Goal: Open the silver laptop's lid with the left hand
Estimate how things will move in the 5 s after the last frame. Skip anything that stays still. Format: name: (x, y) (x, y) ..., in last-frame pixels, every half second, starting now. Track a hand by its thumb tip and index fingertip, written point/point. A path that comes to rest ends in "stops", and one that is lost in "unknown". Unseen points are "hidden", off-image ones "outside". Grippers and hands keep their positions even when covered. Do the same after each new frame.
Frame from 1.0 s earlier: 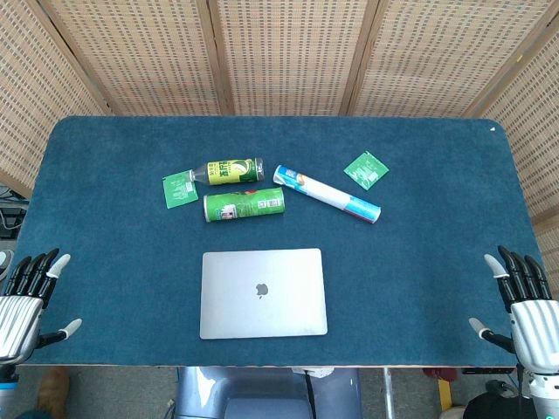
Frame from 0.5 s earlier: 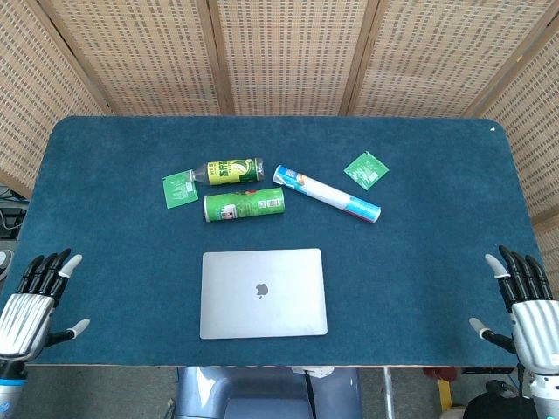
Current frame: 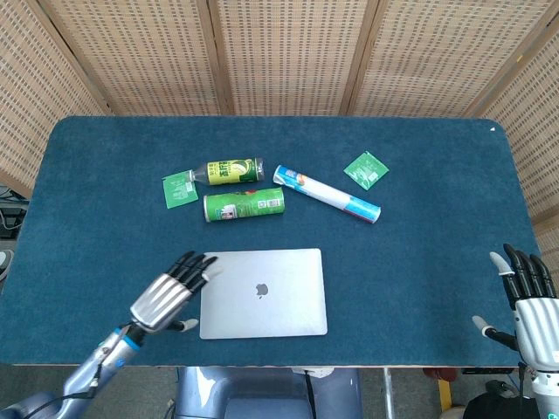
silver laptop: (263, 293) (263, 293) (263, 293) (263, 293) (264, 290) (265, 281) (267, 271) (267, 268) stops
left robot hand: (197, 322)/(222, 266) (256, 338)/(295, 293) (258, 340)/(297, 300) (261, 340)/(301, 301) (264, 335)/(300, 299) (267, 324)/(300, 293) (271, 305)/(301, 276) (268, 286)/(297, 254) (265, 277)/(292, 242) (264, 273)/(289, 237) (255, 258)/(278, 221)
right robot hand: (473, 317)/(491, 253) (477, 314)/(497, 250) (479, 314)/(500, 250) (480, 314)/(500, 250) (480, 314)/(502, 249) (479, 315)/(501, 249) (460, 315)/(466, 261) (405, 312)/(391, 283) (357, 308)/(339, 293) (338, 307)/(321, 296) (334, 309)/(316, 298)

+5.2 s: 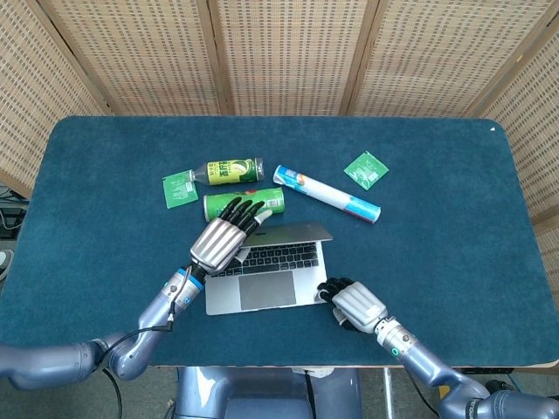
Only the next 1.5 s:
silver laptop: (264, 267) (263, 251) stops
left robot hand: (250, 248)/(272, 211) (221, 203)/(236, 168) (218, 198)/(233, 163) (200, 200)/(218, 159)
right robot hand: (334, 309)/(316, 298) (333, 310)/(317, 299) (333, 310)/(317, 299) (322, 294)/(304, 280)

